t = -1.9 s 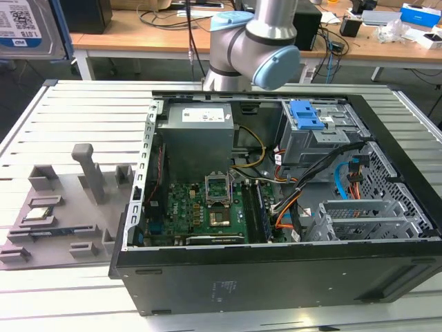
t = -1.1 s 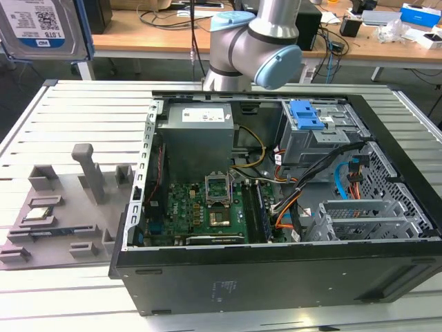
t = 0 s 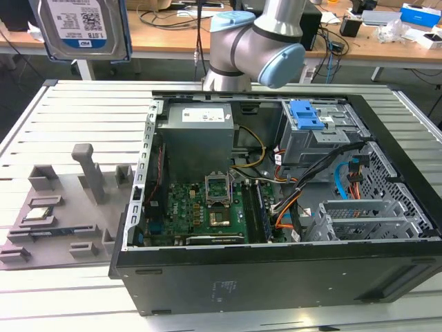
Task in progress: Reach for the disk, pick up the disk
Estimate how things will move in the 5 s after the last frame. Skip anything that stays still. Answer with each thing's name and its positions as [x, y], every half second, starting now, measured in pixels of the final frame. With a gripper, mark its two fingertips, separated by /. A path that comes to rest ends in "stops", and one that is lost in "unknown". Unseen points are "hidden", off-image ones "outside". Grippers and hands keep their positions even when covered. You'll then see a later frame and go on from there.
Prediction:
hard disk in blue caddy: [79, 19] [93, 19] [108, 19] [125, 19] [155, 19] [177, 19] [195, 19] [210, 19] [227, 19] [244, 19] [258, 19]

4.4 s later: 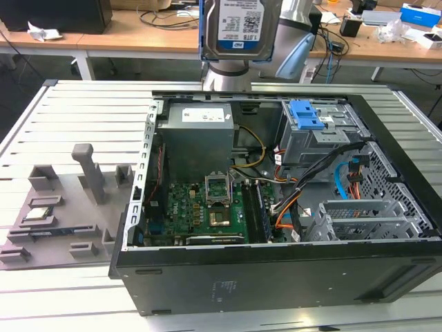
hard disk in blue caddy: [241, 19] [255, 19] [270, 19] [284, 19] [301, 19] [312, 19] [322, 20] [329, 21] [336, 22] [342, 24] [347, 25]

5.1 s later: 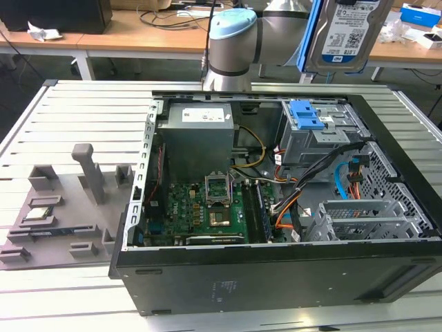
hard disk in blue caddy: [348, 25] [352, 26] [355, 27] [359, 28] [361, 30] [364, 31] [366, 33] [368, 35] [369, 37] [371, 39] [374, 40]
black robot gripper: [346, 3]/[343, 0] [349, 4]/[346, 0] [353, 6]/[350, 1] [357, 8]/[353, 2] [359, 10]/[356, 3] [362, 12]/[358, 5] [364, 14]/[360, 6] [367, 16]/[363, 8] [369, 18]/[365, 10] [370, 19]/[366, 11] [372, 21]/[368, 13]

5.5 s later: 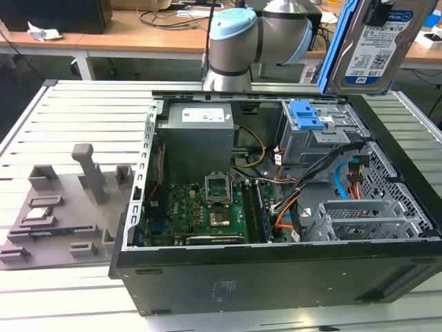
hard disk in blue caddy: [376, 42] [378, 44] [380, 47] [382, 49] [384, 51] [387, 54] [390, 57] [394, 61] [398, 65] [405, 71] [412, 79]
black robot gripper: [374, 24]/[369, 15] [377, 26]/[372, 17] [379, 28]/[374, 19] [381, 30]/[377, 21] [384, 32]/[379, 23] [387, 35]/[382, 26] [391, 39]/[385, 29] [395, 43]/[390, 33] [400, 47]/[394, 37] [407, 53]/[401, 43] [414, 60]/[408, 49]

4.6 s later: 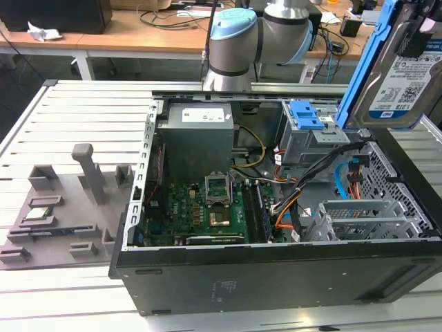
hard disk in blue caddy: [406, 73] [413, 80] [419, 88] [424, 98] [428, 108] [433, 118] [436, 127] [436, 131] [436, 135] [436, 138] [435, 140]
black robot gripper: [408, 55]/[402, 44] [416, 62]/[409, 51] [421, 66]/[414, 55] outside outside outside outside outside outside outside outside

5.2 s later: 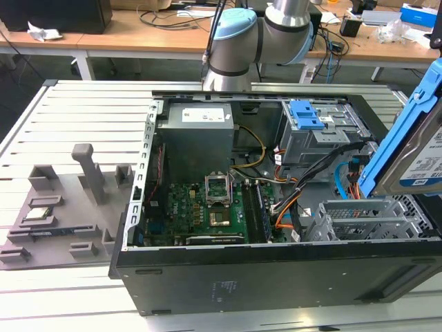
hard disk in blue caddy: [434, 141] [434, 143] [432, 146] [429, 150] [426, 152] [423, 148] [419, 143] [415, 138] [403, 156] [400, 158] [399, 159]
black robot gripper: outside outside [441, 136]/[436, 122] [441, 141]/[433, 127] [436, 145]/[428, 131] [432, 141]/[424, 128] [427, 136]/[419, 123] [423, 131]/[415, 119] [407, 153]/[401, 141] [404, 155]/[398, 143] [402, 156]/[396, 144]

